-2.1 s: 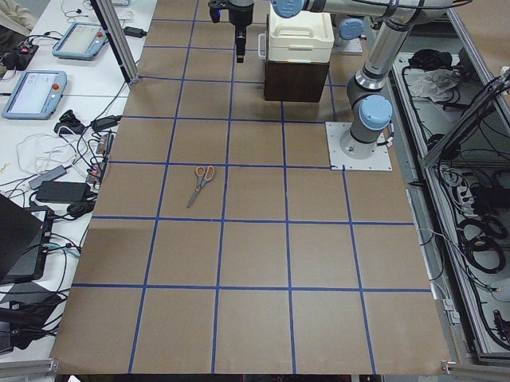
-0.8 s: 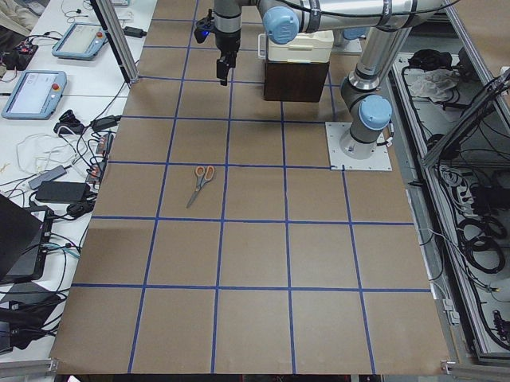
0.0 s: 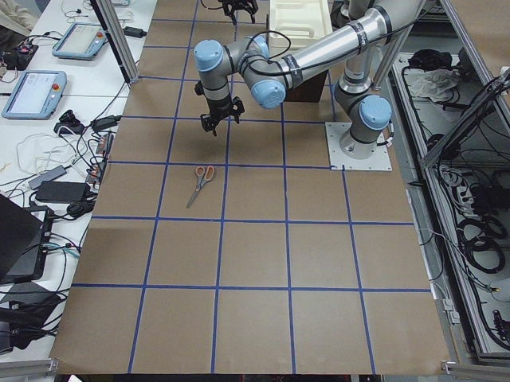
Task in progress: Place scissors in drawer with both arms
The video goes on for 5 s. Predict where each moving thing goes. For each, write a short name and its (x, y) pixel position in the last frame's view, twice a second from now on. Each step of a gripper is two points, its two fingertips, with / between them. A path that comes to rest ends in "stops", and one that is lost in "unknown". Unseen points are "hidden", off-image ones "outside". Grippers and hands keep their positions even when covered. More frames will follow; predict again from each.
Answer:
wooden drawer with white handle: (287, 53) (287, 53) (287, 53) (287, 53) (286, 53) (286, 53) (280, 53) (274, 53) (267, 53) (261, 53) (255, 53)
robot's left gripper: (216, 134)/(237, 123) (211, 156)/(233, 149) (205, 165)/(228, 164) (197, 173)/(220, 174) (191, 178)/(211, 183) (190, 180)/(210, 185) (190, 181)/(209, 186) (192, 181)/(208, 185) (195, 182)/(207, 185) stops
robot's right gripper: (254, 24)/(237, 26) (258, 38)/(242, 45) (261, 42)/(245, 50) (263, 44)/(248, 53) (264, 46)/(249, 54) (261, 48)/(249, 54) (256, 51)/(245, 55) (248, 52)/(237, 57) (241, 54)/(231, 58) (235, 56)/(225, 60) (231, 57)/(220, 61)

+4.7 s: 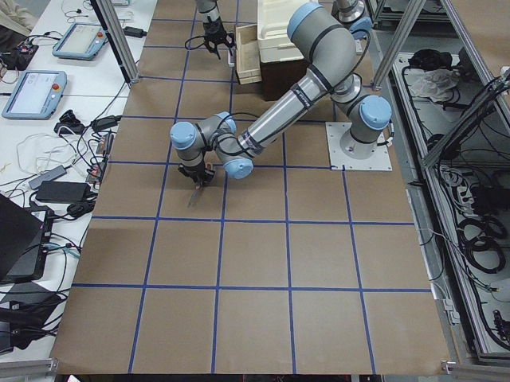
orange-handled scissors: (201, 181) (201, 177) (201, 173) (202, 169) (205, 155) (209, 137) (213, 118) (219, 97) (226, 75) (234, 56) (241, 45)
wooden drawer with white handle: (258, 53) (253, 53) (247, 53) stops
robot's left gripper: (197, 181)/(205, 183) (196, 180)/(203, 181) (197, 173)/(205, 175) (199, 170)/(206, 171) (202, 161)/(210, 162) (207, 144)/(215, 146) (210, 120)/(218, 120) (213, 93)/(221, 94) (221, 71)/(229, 72) (232, 55)/(240, 56) (238, 45)/(245, 46)
robot's right gripper: (233, 57)/(223, 60) (228, 57)/(218, 60) (222, 56)/(212, 58) (220, 55)/(209, 58) (222, 49)/(204, 52) (221, 29)/(202, 29) (240, 8)/(221, 4) outside outside outside outside

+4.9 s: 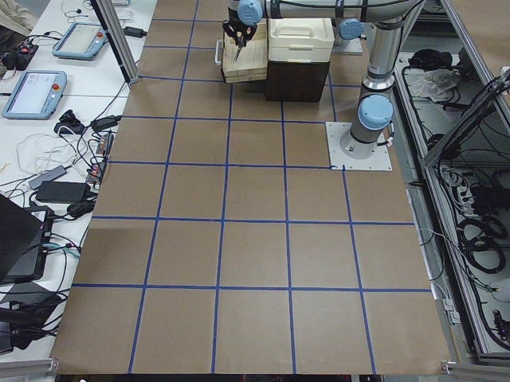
orange-handled scissors: (241, 45) (244, 45) (246, 45) (247, 48) (248, 51) stops
robot's left gripper: (238, 46)/(245, 47) (240, 45)/(247, 46) (244, 46)/(250, 46) (244, 50)/(251, 50) (246, 51)/(252, 51) (246, 55)/(253, 55) (240, 50)/(259, 50) (232, 45)/(252, 43) (223, 52)/(244, 47) (221, 56)/(238, 44) (227, 59)/(237, 45)

